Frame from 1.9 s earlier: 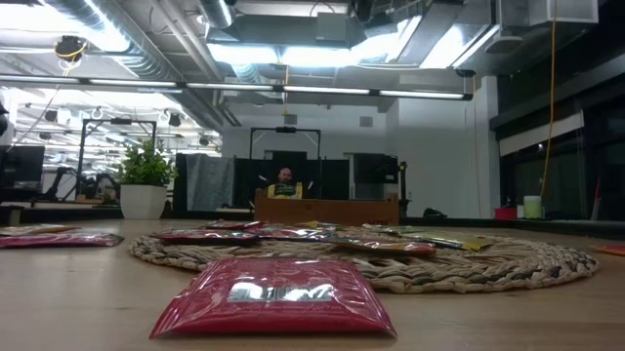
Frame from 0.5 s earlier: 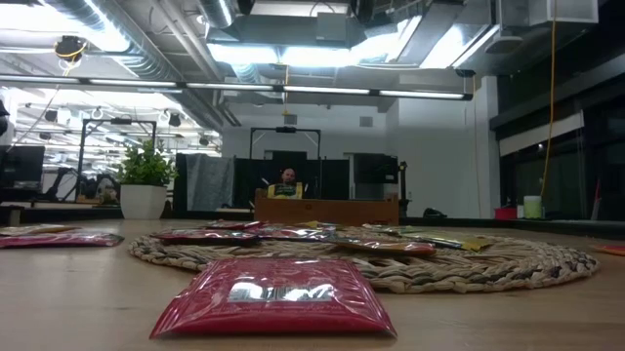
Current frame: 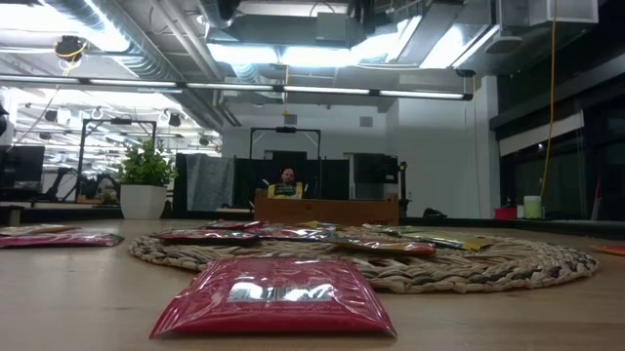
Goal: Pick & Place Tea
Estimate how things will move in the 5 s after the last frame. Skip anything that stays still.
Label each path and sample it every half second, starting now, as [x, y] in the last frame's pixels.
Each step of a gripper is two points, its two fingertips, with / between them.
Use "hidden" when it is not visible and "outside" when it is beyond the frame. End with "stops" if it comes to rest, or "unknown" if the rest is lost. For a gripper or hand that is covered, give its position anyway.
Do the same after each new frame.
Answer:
yellow tea packet: [223, 5] [276, 27] [278, 87] [283, 141] [289, 158] [297, 131] [287, 97] [278, 83] [274, 75] [270, 64] [270, 62]
robot's left gripper: outside outside outside outside outside [249, 54]/[255, 40] [259, 72]/[262, 54] [255, 72]/[257, 55] [254, 73]/[255, 58] [254, 71]/[255, 60] [254, 65]/[254, 65]
robot's right gripper: outside [299, 29]/[299, 29] [290, 84]/[290, 84] [292, 138]/[293, 138] [299, 151]/[299, 151] [311, 127]/[311, 127] [298, 83]/[298, 83] [289, 75]/[289, 75] [284, 71]/[284, 71] [284, 57]/[284, 57] [284, 56]/[284, 58]

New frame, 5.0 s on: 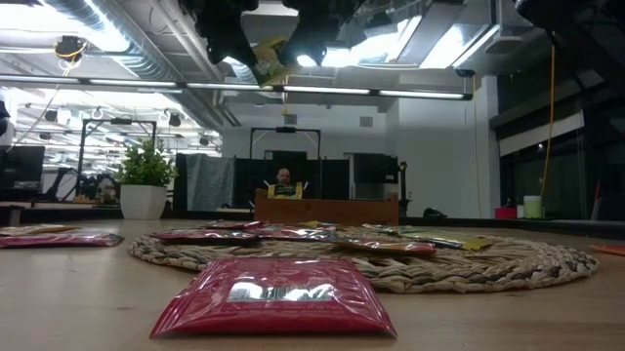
yellow tea packet: [270, 62] [259, 61] [256, 27] [257, 26] [258, 26] [266, 72] [277, 130] [283, 163] [286, 176] [286, 180] [288, 187]
robot's left gripper: [254, 65]/[254, 65] [240, 62]/[240, 62] [240, 37]/[240, 37] [242, 36]/[242, 36] [243, 37]/[243, 37] [234, 57]/[237, 44] stops
robot's right gripper: [284, 56]/[284, 58] [295, 50]/[296, 61] [293, 35]/[293, 48] [275, 15]/[275, 29] [275, 16]/[275, 17] [292, 49]/[292, 49] [291, 118]/[291, 118] [296, 151]/[296, 151] [297, 161]/[297, 161] [297, 169]/[297, 169] [300, 175]/[300, 175]

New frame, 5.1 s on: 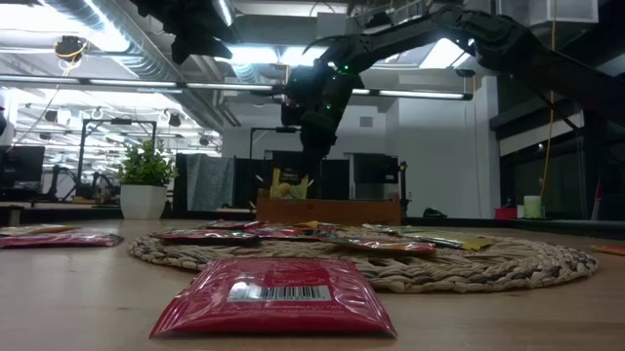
yellow tea packet: [289, 188] [285, 203] stops
robot's right gripper: [300, 176]/[300, 176] [297, 173]/[298, 175] [312, 169]/[313, 172] [328, 154]/[328, 162] [325, 112]/[324, 123] [321, 79]/[321, 91] [308, 67]/[309, 78] [341, 104]/[341, 114] [386, 177]/[383, 183] [398, 199]/[395, 204] [393, 207]/[387, 209]

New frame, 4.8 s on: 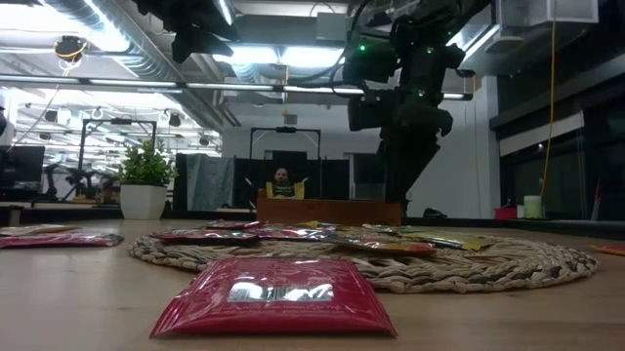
yellow tea packet: [391, 230] [391, 230] [391, 230] [389, 229] [386, 228] [338, 171] [311, 154] [295, 164] [294, 182] [288, 179] [287, 178]
round woven placemat: [363, 257] [363, 257] [362, 257] [362, 257] [356, 256] [352, 253] stops
robot's left gripper: [235, 55]/[238, 41] [234, 56]/[238, 42] [234, 56]/[238, 42] [234, 56]/[238, 42] [234, 56]/[238, 42] [234, 56]/[238, 42] [219, 41]/[221, 27] [214, 32]/[216, 17] stops
robot's right gripper: [393, 201]/[388, 204] [398, 218]/[390, 217] [402, 238]/[393, 234] [402, 244]/[396, 241] [397, 239]/[396, 238] [339, 167]/[339, 167] [314, 147]/[314, 146] [300, 160]/[300, 159] [298, 177]/[298, 177] stops

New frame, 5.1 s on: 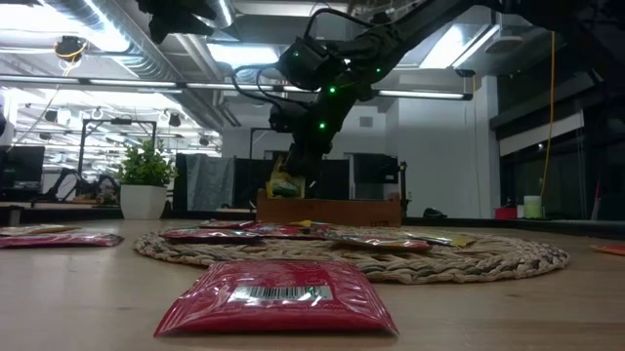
yellow tea packet: [287, 178] [287, 179] [287, 194] [287, 194] [287, 194] [287, 194] [287, 194] [288, 194] [291, 196] stops
robot's right gripper: [292, 175]/[293, 175] [293, 174]/[293, 173] [292, 178]/[296, 170] [292, 170]/[296, 161] [284, 166]/[284, 166] [288, 191]/[288, 191] [293, 193]/[293, 193] [293, 199]/[293, 199] [288, 196]/[288, 196] [297, 194]/[297, 194] [297, 192]/[297, 192]

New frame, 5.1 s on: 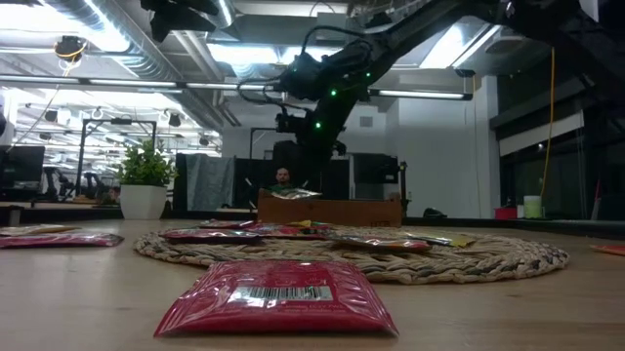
yellow tea packet: [285, 209] [285, 209] [285, 209] [285, 209] [285, 209] [285, 208] [289, 193] [289, 193] [287, 183] [287, 170] [287, 172]
yellow tea packet: [296, 195] [296, 195] [296, 195] [296, 195] [296, 195] [295, 195] [294, 175] [293, 175] [292, 170] [294, 158] [295, 160]
robot's right gripper: [295, 186]/[295, 186] [289, 158]/[292, 161] [302, 172]/[313, 184] [301, 175]/[308, 184] [302, 187]/[310, 196] [305, 191]/[305, 191] [302, 164]/[303, 164] [303, 166]/[303, 166] [300, 155]/[300, 155] [303, 140]/[303, 140] [306, 154]/[306, 154]

